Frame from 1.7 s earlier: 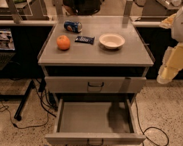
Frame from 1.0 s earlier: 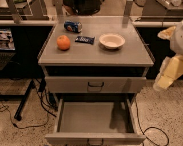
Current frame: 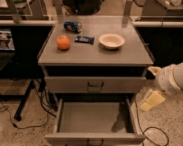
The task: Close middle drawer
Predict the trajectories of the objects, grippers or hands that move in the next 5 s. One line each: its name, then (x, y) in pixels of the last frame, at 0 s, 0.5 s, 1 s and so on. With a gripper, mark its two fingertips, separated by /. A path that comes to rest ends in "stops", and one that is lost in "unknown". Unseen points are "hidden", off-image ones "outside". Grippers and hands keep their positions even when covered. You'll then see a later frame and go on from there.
robot gripper: (148, 68)/(142, 109) (142, 78)/(134, 111) (136, 87)/(127, 114) (131, 94)/(128, 104) (130, 98)/(128, 101) (129, 103)/(129, 105) (130, 117)/(129, 119) (129, 130)/(128, 132) (128, 138)/(127, 140) (128, 141)/(128, 144) (129, 143)/(128, 145)

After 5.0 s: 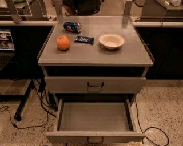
gray drawer with black handle: (95, 120) (95, 118) (95, 114) (95, 110) (95, 107) (95, 105) (95, 105) (95, 104) (95, 103) (95, 101) (95, 100)
robot gripper: (129, 143)/(128, 145) (125, 139)/(125, 141) (122, 133)/(122, 135) (118, 126)/(117, 128) (114, 120)/(113, 122) (112, 117)/(111, 119) (117, 115)/(117, 117) (123, 112)/(122, 114) (126, 109)/(125, 111) (123, 103)/(123, 105) (120, 98)/(119, 100)

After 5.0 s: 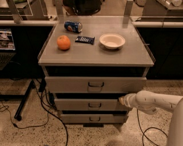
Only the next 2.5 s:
robot gripper: (120, 98)/(119, 100) (119, 100)/(119, 102) (119, 102)/(119, 104) (122, 104)/(117, 108) (131, 105)/(114, 115) (136, 106)/(112, 119)

